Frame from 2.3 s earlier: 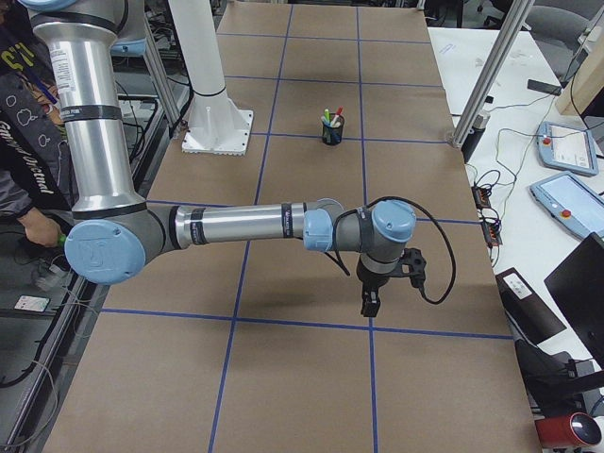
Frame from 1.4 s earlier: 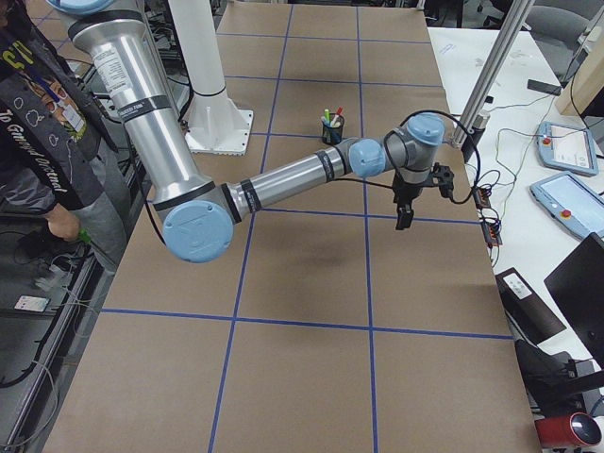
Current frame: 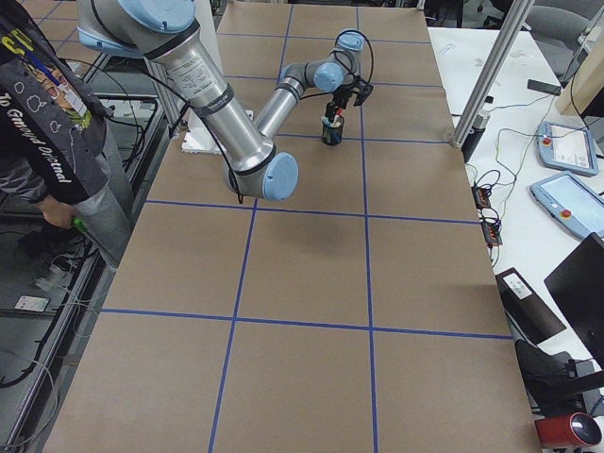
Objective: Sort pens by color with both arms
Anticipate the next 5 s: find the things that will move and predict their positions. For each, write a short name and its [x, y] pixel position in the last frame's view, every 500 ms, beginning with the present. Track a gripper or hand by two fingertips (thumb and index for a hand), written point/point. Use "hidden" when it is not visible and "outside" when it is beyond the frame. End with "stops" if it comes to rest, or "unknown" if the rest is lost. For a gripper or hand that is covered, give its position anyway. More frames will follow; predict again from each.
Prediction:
green-handled reacher tool: [98, 245] [48, 299] [14, 337] [22, 335] [26, 333] [28, 332] [28, 330] [28, 328] [36, 314] [54, 286] [40, 305]
person's hand: [75, 220]/[69, 227] [53, 234]/[41, 241] [36, 244]/[21, 251] [36, 243]/[22, 249] [42, 241]/[30, 249] [49, 240]/[37, 248] [45, 241]/[33, 250] [41, 242]/[28, 251] [40, 241]/[27, 250] [45, 236]/[32, 247] [40, 240]/[24, 252]
robot's left gripper: outside/[381, 0] outside/[381, 0] outside/[381, 1] outside/[381, 1] outside/[382, 2] outside/[385, 6] [380, 15]/[383, 22] [365, 41]/[370, 46] [353, 60]/[358, 65] [350, 65]/[356, 70] [352, 77]/[358, 80]
robot's right gripper: [341, 110]/[330, 123] [327, 116]/[318, 126] [321, 116]/[313, 127] [322, 115]/[315, 126] [325, 118]/[318, 128] [328, 118]/[322, 128] [328, 116]/[323, 124] [326, 118]/[322, 124] [324, 119]/[322, 123] [323, 119]/[322, 122] [330, 115]/[328, 118]

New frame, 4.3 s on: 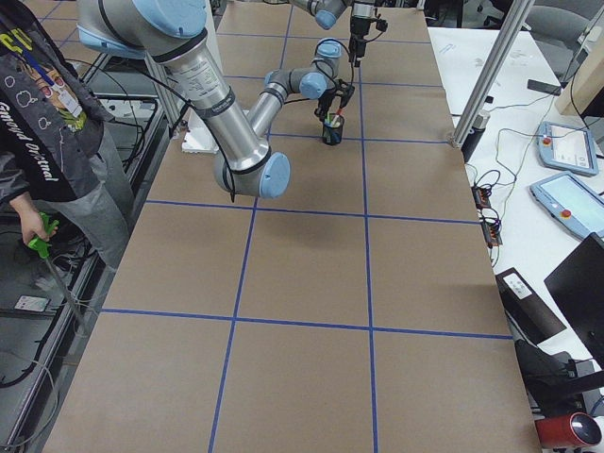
blue marker: [330, 128] [335, 123] [339, 118] [346, 114] [353, 111] [369, 117] [390, 136] [389, 150] [387, 164] stops
green-handled reacher tool: [59, 279] [45, 298] [31, 317] [26, 327] [25, 334] [36, 318] [57, 286] [43, 306] [29, 325] [41, 301] [40, 302]
person's hand: [47, 235]/[35, 244] [42, 239]/[27, 250] [37, 242]/[19, 256] [36, 244]/[16, 259] [37, 245]/[16, 260] [40, 242]/[22, 256] [45, 237]/[30, 248] [40, 239]/[23, 253] [35, 240]/[16, 258] [31, 237]/[19, 252] [27, 232]/[19, 245]
robot's left gripper: [351, 64]/[356, 68] [351, 72]/[357, 76] [353, 83]/[358, 87] [351, 93]/[355, 97] [348, 99]/[352, 102] [346, 105]/[350, 108] [345, 111]/[347, 114] [344, 113]/[346, 115] [346, 114]/[347, 115] [347, 113]/[348, 114] [347, 106]/[348, 107]
robot's right gripper: [324, 119]/[322, 122] [326, 117]/[325, 120] [333, 108]/[331, 111] [331, 100]/[329, 103] [335, 97]/[333, 100] [361, 100]/[360, 104] [380, 135]/[381, 139] [379, 150]/[380, 153] [380, 156]/[380, 160] [384, 147]/[384, 164] [395, 142]/[393, 164]

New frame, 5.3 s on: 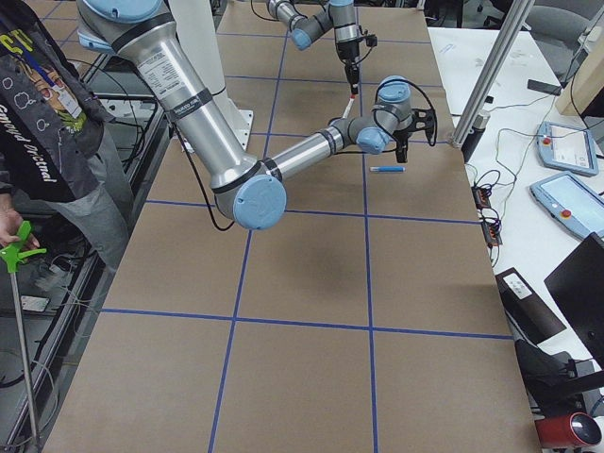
white marker with red cap: [347, 109] [366, 111] [384, 112] hidden hidden hidden [375, 157] stops
green-handled reacher tool: [22, 334] hidden hidden hidden hidden hidden hidden hidden [44, 293] [28, 281] [13, 268]
person's hand: [23, 230]/[14, 243] outside outside outside outside outside outside outside [28, 239]/[14, 249] [21, 240]/[9, 250] [13, 240]/[5, 252]
robot's left gripper: [354, 95]/[355, 95] [377, 81]/[378, 81] [387, 92]/[389, 92] [382, 102]/[383, 103] [385, 109]/[387, 109] [389, 111]/[391, 112] [386, 106]/[393, 109] [382, 92]/[387, 98] [366, 70]/[370, 78] [359, 49]/[362, 57] [358, 31]/[358, 40]
robot's right gripper: [405, 139]/[403, 162] [416, 149]/[414, 172] [416, 167]/[411, 188] [414, 167]/[410, 188] [413, 167]/[409, 187] [412, 167]/[408, 187] [411, 166]/[407, 187] [408, 162]/[404, 182] [393, 122]/[391, 141] [361, 108]/[361, 126] [343, 113]/[336, 128]

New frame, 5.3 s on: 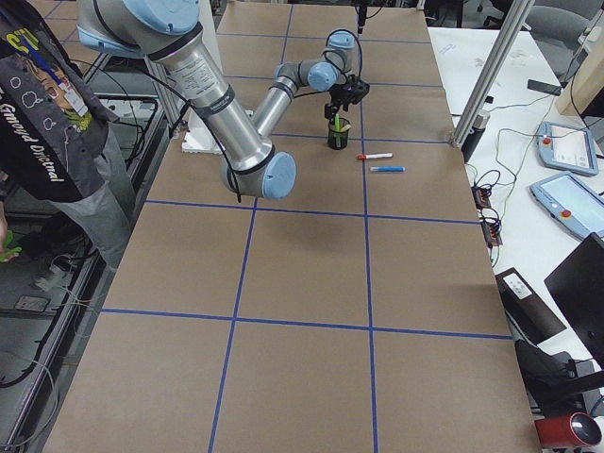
green highlighter: [337, 129] [337, 129] [337, 129] [337, 129] [336, 130] [335, 130] [336, 127] [337, 123] [340, 114] [359, 106] [380, 98]
green-handled reacher tool: [3, 260] [35, 267] [45, 266] [0, 248] [0, 253] [0, 259] [26, 268] [50, 276] [3, 265] stops
person's hand: [8, 241]/[2, 253] [21, 240]/[13, 251] [30, 240]/[21, 250] outside outside outside outside [30, 243]/[18, 252] outside outside [9, 254]/[4, 263]
robot's left gripper: [359, 25]/[359, 34] [360, 20]/[359, 28] [362, 15]/[360, 23] [363, 14]/[361, 22] [363, 12]/[361, 20] [366, 9]/[365, 17] [373, 10]/[373, 19] [379, 6]/[379, 14] [385, 1]/[386, 10] stops
robot's right gripper: [345, 112]/[333, 124] [357, 110]/[342, 119] [349, 113]/[335, 121] [341, 113]/[329, 120] [335, 117]/[326, 122] [333, 119]/[326, 122] [331, 118]/[328, 120] [333, 112]/[330, 113] [337, 102]/[333, 104] [340, 84]/[336, 86] [364, 85]/[362, 89]

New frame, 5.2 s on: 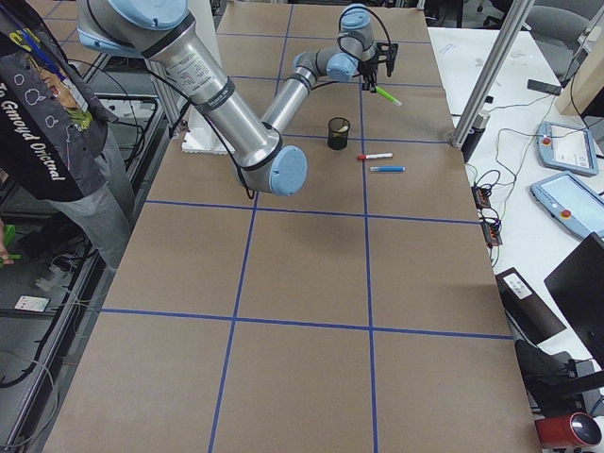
green highlighter: [387, 95] [397, 112] [395, 128] [386, 140] [383, 143] stops
green-handled reacher tool: [0, 264] [12, 307] [24, 319] [37, 308] [48, 293] [58, 279] [57, 282] [54, 289] hidden hidden hidden
person's hand: [9, 254]/[4, 263] [15, 252]/[5, 259] [21, 249]/[7, 259] [27, 245]/[9, 260] [34, 241]/[16, 255] [40, 237]/[22, 251] [37, 239]/[21, 252] [31, 243]/[17, 253] outside outside outside
robot's left gripper: [386, 0]/[387, 9] [385, 0]/[387, 9] [384, 8]/[389, 17] [374, 29]/[384, 38] [362, 50]/[376, 57] [353, 67]/[372, 70] [349, 90]/[370, 90] [345, 110]/[366, 107] [336, 124]/[355, 121] [334, 130]/[349, 127] [337, 133]/[350, 130]
robot's right gripper: [374, 89]/[373, 93] [388, 109]/[388, 113] [386, 119]/[385, 123] [385, 121]/[384, 127] [396, 115]/[391, 135] [405, 134]/[401, 155] [397, 155]/[397, 174] [388, 169]/[393, 188] [385, 172]/[390, 192] [382, 181]/[387, 202] [382, 181]/[387, 201]

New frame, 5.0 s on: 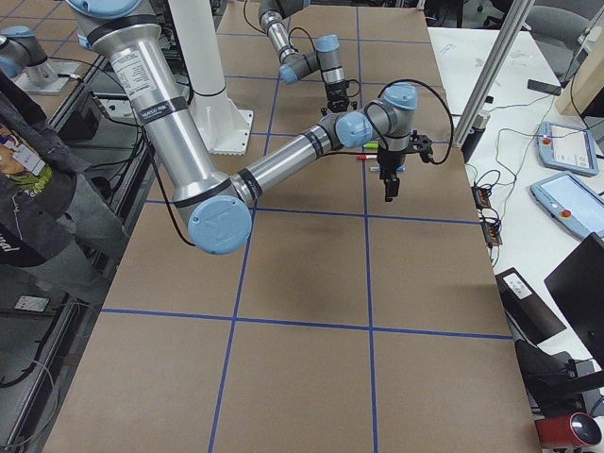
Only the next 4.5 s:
robot's left gripper: [337, 133]/[350, 130] [342, 132]/[346, 132] [342, 132]/[345, 131] [336, 129]/[351, 126] [330, 125]/[347, 122] [325, 116]/[340, 117] [334, 106]/[347, 110] [347, 103]/[354, 109] [342, 109]/[346, 118] [339, 115]/[342, 123]

